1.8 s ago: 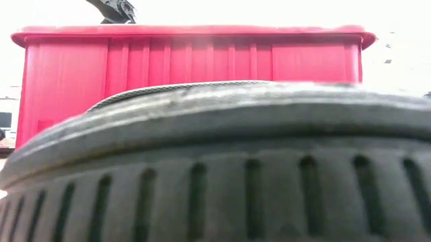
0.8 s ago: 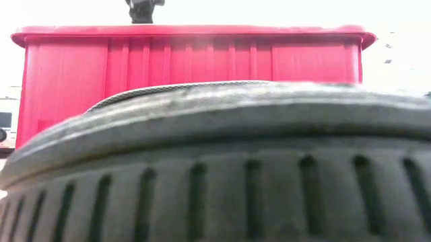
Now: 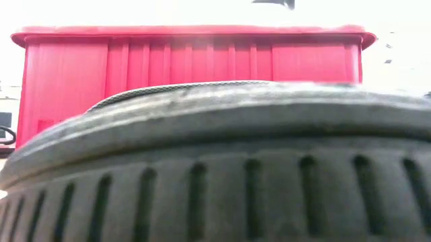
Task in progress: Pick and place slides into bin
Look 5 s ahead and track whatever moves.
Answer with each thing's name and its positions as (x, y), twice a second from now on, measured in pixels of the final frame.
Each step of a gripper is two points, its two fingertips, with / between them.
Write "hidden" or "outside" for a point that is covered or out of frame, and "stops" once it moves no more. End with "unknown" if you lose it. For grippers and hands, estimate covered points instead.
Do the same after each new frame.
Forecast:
red plastic bin: (192, 95) (192, 95) (215, 94) (228, 94) stops
black slide sandal: (229, 168) (229, 168) (229, 168) (229, 168) (229, 168) (229, 168) (229, 168) (229, 168) (229, 168) (225, 171) (215, 144)
left gripper: outside outside outside outside outside (165, 0)/(172, 0) (167, 0)/(172, 0) (174, 35)/(185, 18) (181, 71)/(198, 35) (189, 97)/(204, 53) (199, 104)/(204, 80)
right gripper: (253, 2)/(291, 8) (294, 7)/(311, 34) (299, 20)/(324, 42) (275, 21)/(300, 31) outside outside outside outside outside outside outside

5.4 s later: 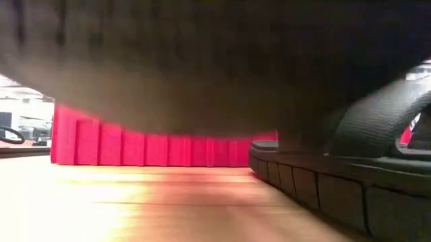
black slide sandal: (212, 47) hidden hidden hidden (148, 3) (148, 8) hidden hidden hidden hidden hidden
left gripper: outside outside outside outside outside (149, 8)/(150, 6) (160, 42)/(162, 35) (173, 68)/(175, 62) (179, 87)/(182, 81) (179, 96)/(182, 89) (176, 106)/(181, 98)

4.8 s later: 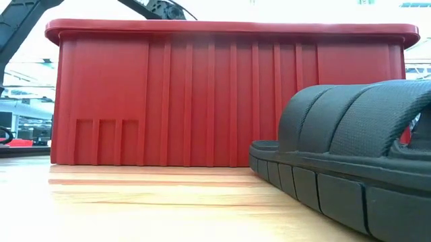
left gripper: (178, 101)/(182, 94) (173, 112)/(179, 102) (167, 118)/(178, 104) (168, 117)/(179, 103) (172, 112)/(185, 97) (182, 103)/(196, 86) (193, 96)/(207, 80) (190, 97)/(202, 83) (193, 94)/(205, 81) (199, 91)/(211, 77) (193, 101)/(205, 87)

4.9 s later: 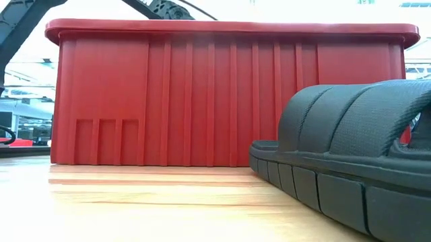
red plastic bin: (230, 94) (230, 94) (230, 94) (230, 94) (230, 94) (230, 94) (230, 94) (230, 93) (228, 88) (227, 86) (234, 92)
left gripper: (193, 101)/(205, 87) (193, 101)/(205, 87) (191, 101)/(204, 87) (195, 89)/(209, 70) (192, 62)/(207, 40) (187, 29)/(201, 13) (197, 0)/(207, 0) (212, 0)/(219, 0) outside outside (195, 29)/(205, 9)

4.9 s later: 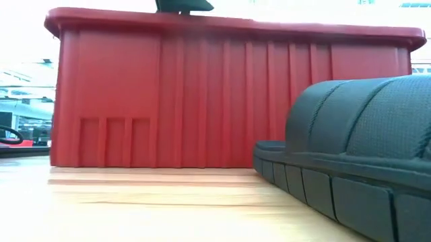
black slide sandal: (367, 155) (367, 155) (367, 155) (367, 155) (367, 155) (367, 155) (367, 155) (367, 155) (372, 155) (375, 149) (377, 130)
left gripper: (199, 28)/(213, 8) (185, 30)/(185, 12) outside outside (219, 0)/(226, 0) (320, 0)/(330, 0) (366, 43)/(384, 0) (378, 76)/(403, 10) (383, 86)/(422, 16) (387, 85)/(418, 51) (387, 66)/(412, 46)

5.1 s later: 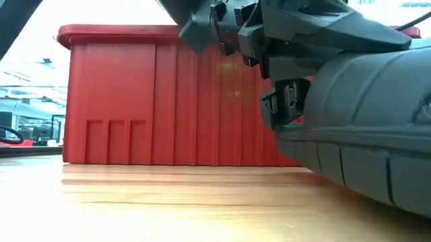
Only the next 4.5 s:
black slide sandal: (377, 125) (368, 55) (326, 11) hidden hidden (196, 0) (176, 10) (172, 29) hidden hidden
left gripper: (387, 62)/(411, 42) (378, 18)/(396, 12) (331, 0)/(344, 0) outside outside outside (168, 0)/(170, 0) (169, 32)/(171, 24) (177, 62)/(180, 55) (182, 88)/(185, 80)

